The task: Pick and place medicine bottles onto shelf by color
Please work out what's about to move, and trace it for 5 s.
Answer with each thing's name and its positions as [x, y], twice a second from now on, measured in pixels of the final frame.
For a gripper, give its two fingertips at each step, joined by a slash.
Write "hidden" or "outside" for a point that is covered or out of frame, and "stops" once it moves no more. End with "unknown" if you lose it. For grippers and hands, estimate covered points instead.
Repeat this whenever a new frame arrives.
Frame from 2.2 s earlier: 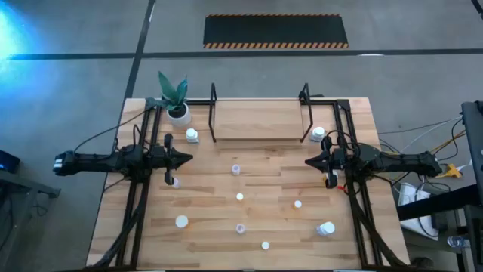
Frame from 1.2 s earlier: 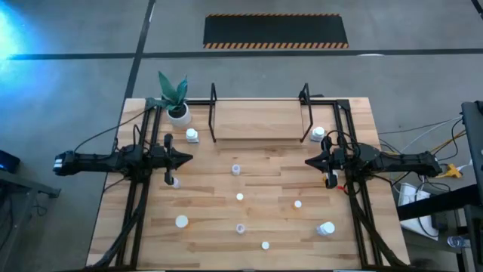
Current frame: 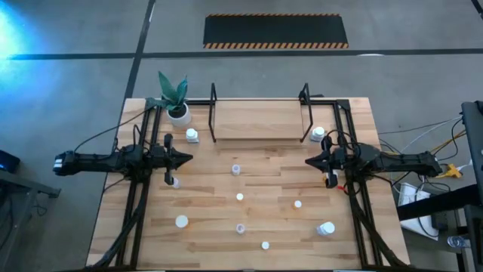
small white medicine bottle: [236, 170] [236, 170] [236, 170] [236, 170] [236, 169] [240, 152] [251, 124] [262, 102] [261, 103] [261, 104] hidden
robot's right gripper: [303, 163]/[303, 163] [299, 164]/[299, 164] [281, 163]/[283, 157] [239, 171]/[241, 158] [231, 173]/[232, 163] [233, 168]/[234, 162] [248, 117]/[251, 113] [258, 102]/[262, 99] [257, 103]/[261, 100] [254, 101]/[261, 94] [249, 111]/[255, 101]

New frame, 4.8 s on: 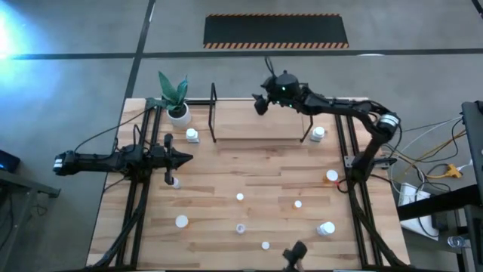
small orange pill bottle: [240, 198] [240, 198] [240, 198] [240, 198] [240, 198] hidden hidden hidden hidden hidden [241, 103]
robot's right gripper: [253, 95]/[260, 86] [250, 149]/[252, 139] [248, 183]/[248, 171] [241, 202]/[238, 191] [237, 199]/[235, 193] [232, 176]/[233, 171] [237, 115]/[238, 111] [239, 100]/[241, 97] [238, 101]/[240, 98] [238, 103]/[241, 97] [237, 98]/[241, 89]

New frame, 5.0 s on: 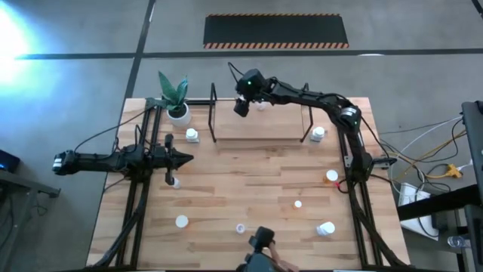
robot's right gripper: [237, 98]/[241, 89] [238, 108]/[242, 101] [258, 151]/[261, 145] [290, 180]/[294, 174] [314, 162]/[322, 152] [320, 147]/[324, 138] [304, 169]/[309, 162] [320, 216]/[323, 209] [339, 229]/[340, 217] [339, 235]/[330, 218] [333, 236]/[325, 220]

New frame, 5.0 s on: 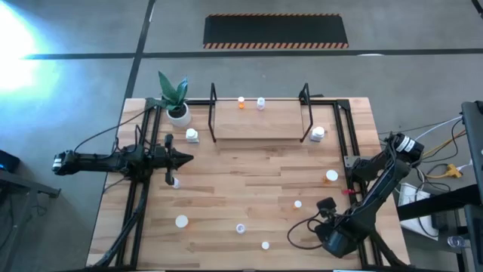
large white medicine bottle: hidden hidden [286, 167] [280, 110] [282, 107] [285, 103] [285, 102] hidden [285, 101] stops
robot's left gripper: [194, 158]/[194, 158] [194, 158]/[194, 158] [194, 158]/[194, 158] [194, 158]/[194, 158] [194, 158]/[194, 158] [194, 158]/[194, 158] [194, 158]/[194, 158] [194, 158]/[194, 158] [194, 158]/[194, 158] [192, 153]/[192, 153] [194, 139]/[194, 139]
robot's right gripper: [333, 236]/[325, 220] [323, 234]/[320, 225] [286, 166]/[287, 158] [284, 109]/[286, 103] [282, 107]/[282, 101] [286, 107]/[286, 99] [285, 101]/[285, 92] [275, 106]/[275, 98] [264, 157]/[262, 150] [256, 178]/[255, 171] [255, 178]/[254, 173]

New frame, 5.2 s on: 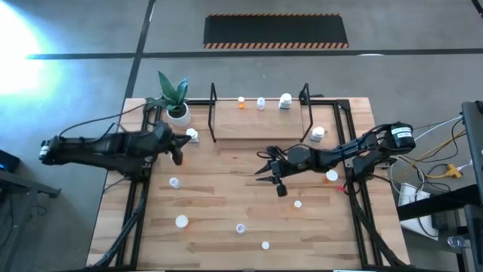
large orange pill bottle: [178, 159] [178, 159] [178, 159] [178, 159] [190, 165] [220, 173] [233, 138] [230, 111] [229, 107] hidden hidden
robot's left gripper: [189, 136]/[189, 136] [178, 146]/[187, 151] [169, 153]/[183, 160] [171, 153]/[183, 160] [179, 155]/[186, 160] [222, 165]/[226, 172] [238, 120]/[241, 128] [221, 102]/[226, 109] [224, 100]/[230, 107] [221, 98]/[229, 106] [235, 109]/[242, 121]
robot's right gripper: [256, 178]/[255, 174] [257, 178]/[256, 176] [261, 184]/[260, 181] [262, 187]/[262, 184] [264, 187]/[263, 185] [278, 183]/[277, 180] [284, 182]/[283, 179] [283, 180]/[282, 177] [283, 180]/[282, 177] [282, 177]/[281, 174] [282, 173]/[282, 171]

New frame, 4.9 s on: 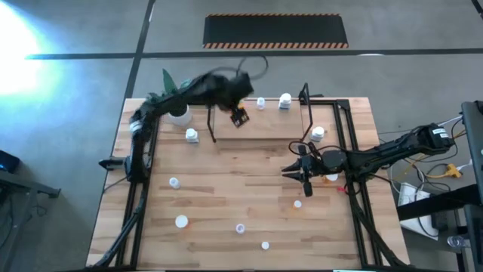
small orange pill bottle: [297, 206] [297, 206] [297, 206] [297, 206] [297, 206] [296, 207] [281, 197] [259, 148] [242, 116] stops
robot's left gripper: [229, 101]/[237, 112] [247, 168]/[252, 183] [248, 192]/[251, 207] [250, 195]/[254, 209] [250, 195]/[254, 209] [250, 195]/[254, 209] [240, 184]/[246, 198] [217, 163]/[226, 173] [210, 152]/[220, 161] stops
robot's right gripper: [282, 174]/[282, 171] [286, 185]/[286, 182] [293, 206]/[292, 203] [308, 198]/[308, 195] [299, 211]/[299, 201] [294, 210]/[294, 205] [275, 195]/[275, 191] [248, 137]/[249, 134] [240, 115]/[241, 112] stops

